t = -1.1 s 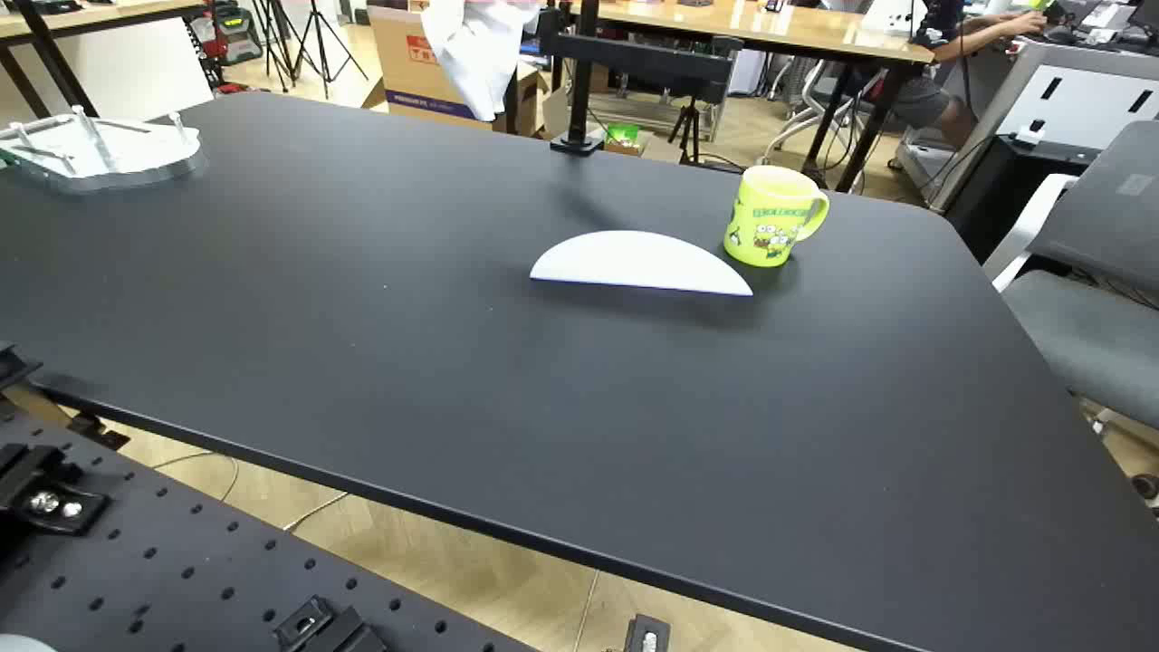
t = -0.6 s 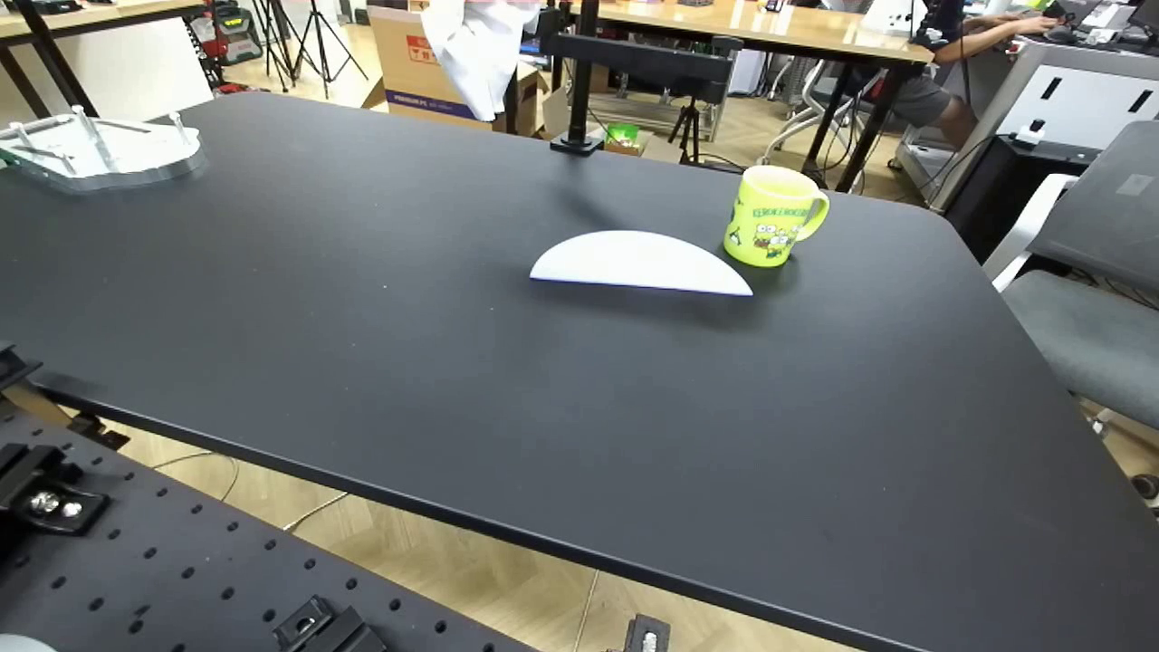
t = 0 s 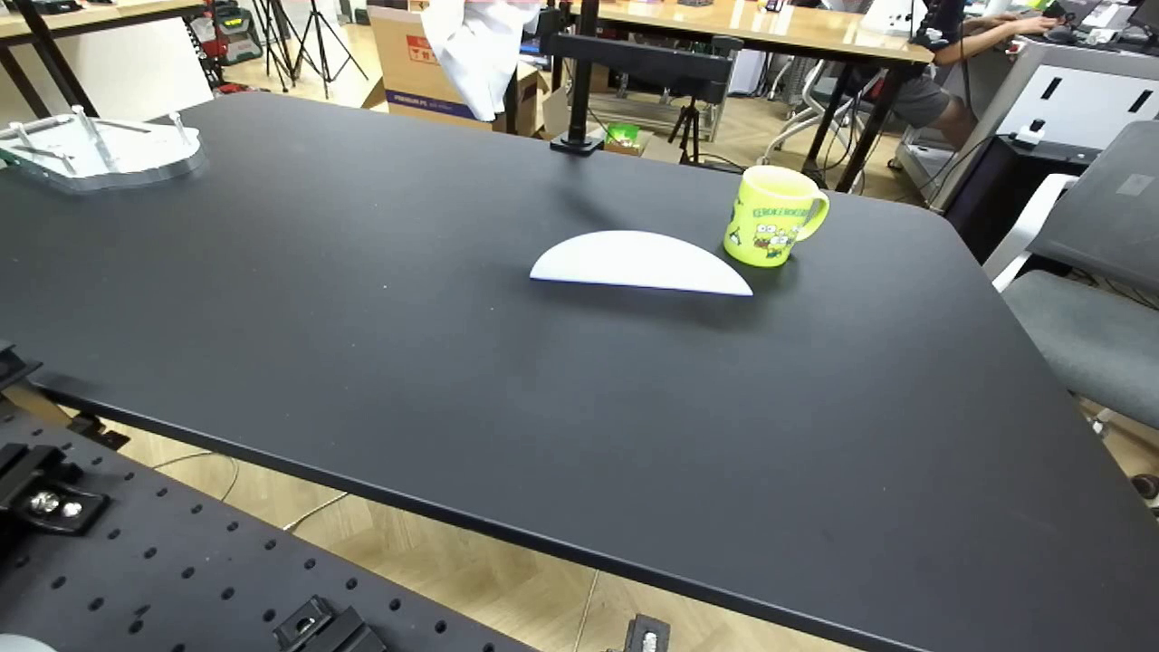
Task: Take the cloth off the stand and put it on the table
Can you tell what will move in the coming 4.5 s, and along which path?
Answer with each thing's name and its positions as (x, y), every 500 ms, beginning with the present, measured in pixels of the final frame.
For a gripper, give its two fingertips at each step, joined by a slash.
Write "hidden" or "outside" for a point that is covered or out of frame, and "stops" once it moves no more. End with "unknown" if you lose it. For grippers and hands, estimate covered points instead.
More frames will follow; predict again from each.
white cloth: (476, 47) (476, 47) (476, 47) (476, 47) (477, 42) (428, 51) (321, 82) (334, 122) (373, 181) (384, 216)
black two-finger gripper: outside outside outside outside outside outside outside (314, 62)/(329, 61) (327, 116)/(359, 112) (319, 134)/(368, 129)

